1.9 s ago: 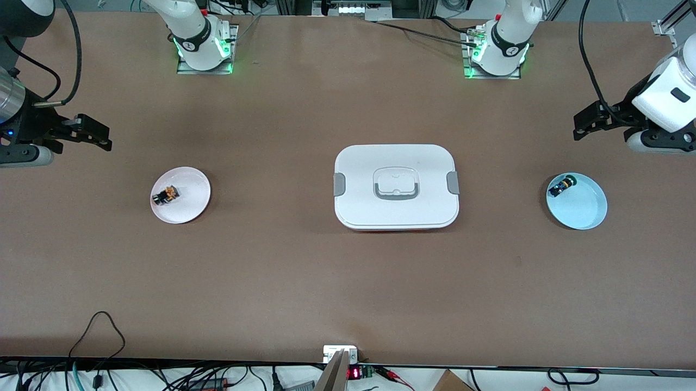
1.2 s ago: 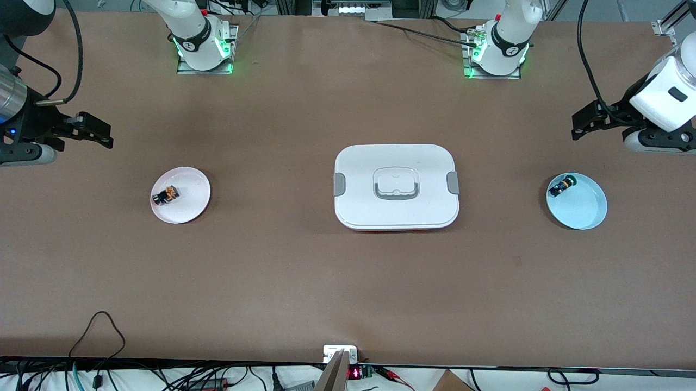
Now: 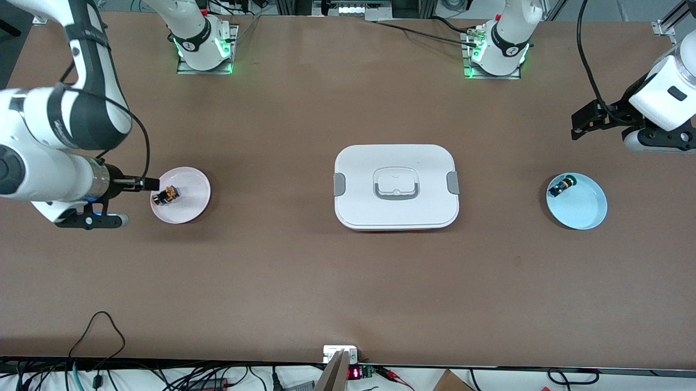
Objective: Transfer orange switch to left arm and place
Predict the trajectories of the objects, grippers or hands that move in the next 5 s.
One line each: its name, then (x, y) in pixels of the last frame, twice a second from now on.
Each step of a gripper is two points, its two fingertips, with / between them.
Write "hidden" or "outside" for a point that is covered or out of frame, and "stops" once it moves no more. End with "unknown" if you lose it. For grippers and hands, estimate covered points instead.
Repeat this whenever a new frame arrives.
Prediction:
robot's right gripper: (115, 184)/(152, 186) (131, 200)/(164, 196) (141, 207)/(171, 200) (142, 211)/(170, 202) (152, 212)/(179, 201) (152, 210)/(179, 199) (153, 207)/(179, 197) (153, 206)/(179, 196) (153, 205)/(179, 193) stops

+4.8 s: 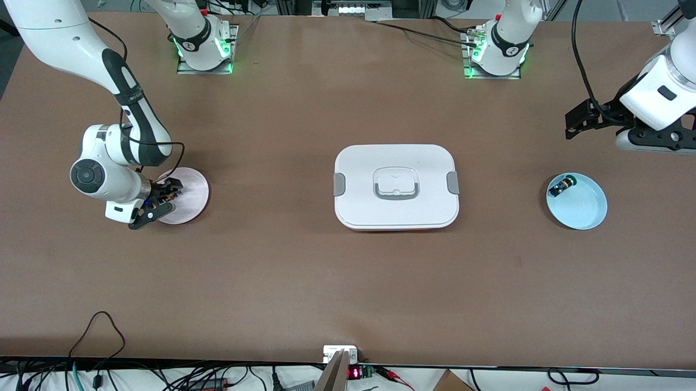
orange and black switch: (165, 195) (165, 195) (165, 195) (166, 195) (168, 194) (183, 186) (218, 168) (297, 121) (342, 103) (348, 100) (351, 98)
robot's left gripper: (568, 135)/(615, 138) (569, 137)/(616, 140) (574, 139)/(620, 141) (572, 139)/(619, 142) (549, 150)/(583, 152) (531, 141)/(542, 141) (504, 154)/(495, 161) (443, 160)/(428, 168) (400, 133)/(385, 142) (382, 107)/(369, 118) (380, 91)/(372, 101)
robot's right gripper: (150, 205)/(175, 191) (151, 203)/(176, 189) (157, 201)/(174, 188) (161, 206)/(178, 191) (153, 210)/(172, 194) (159, 198)/(177, 175) (214, 183)/(226, 154) (300, 138)/(301, 105) (347, 119)/(342, 85) (366, 112)/(359, 77) (366, 108)/(358, 74)

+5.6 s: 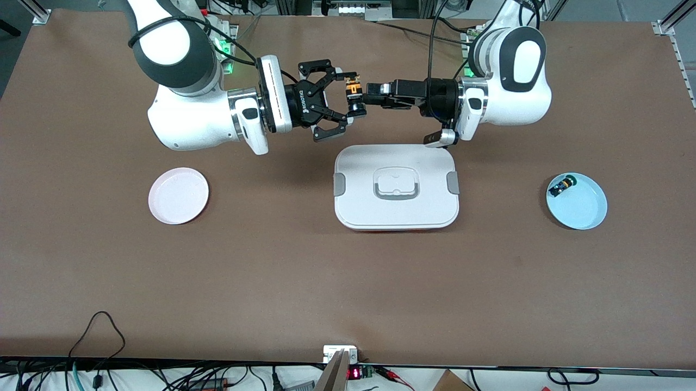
orange and black switch: (355, 96) (352, 111) (355, 113) (355, 111) (355, 110) (355, 110) (376, 118) (433, 143) (496, 168) (561, 174) hidden
robot's left gripper: (367, 89)/(362, 98) (356, 89)/(353, 97) (355, 105)/(353, 111) (353, 109)/(351, 114) (352, 109)/(351, 113) (352, 107)/(350, 112) (359, 113)/(361, 120) (408, 130)/(415, 139) (492, 160)/(501, 169) (556, 171)/(567, 182) (599, 193)/(607, 206)
robot's right gripper: (363, 110)/(356, 76) (359, 124)/(355, 90) (362, 126)/(358, 92) (361, 125)/(358, 91) (361, 126)/(357, 90) (357, 127)/(352, 83) (313, 151)/(314, 105) (270, 160)/(271, 118) (242, 145)/(257, 115) (179, 139)/(212, 128) (81, 147)/(126, 144)

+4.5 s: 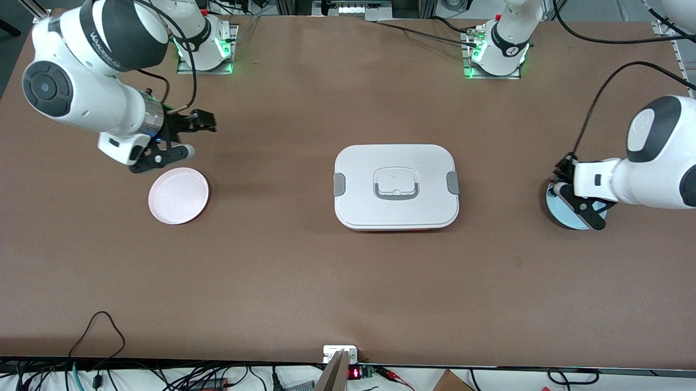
orange and black switch: (562, 174) hidden (589, 214) (583, 215) stops
robot's left gripper: (557, 171)/(568, 182) (599, 193)/(607, 206) (587, 207)/(591, 220) (579, 208)/(583, 221) (577, 201)/(582, 223) (595, 181)/(601, 214) (594, 152)/(610, 186) (583, 147)/(607, 179) (570, 156)/(603, 180) (564, 156)/(603, 171) (552, 140)/(591, 146)
robot's right gripper: (178, 139)/(211, 128) (81, 147)/(126, 144) (72, 149)/(117, 147) (76, 152)/(120, 151) (61, 133)/(106, 132) stops

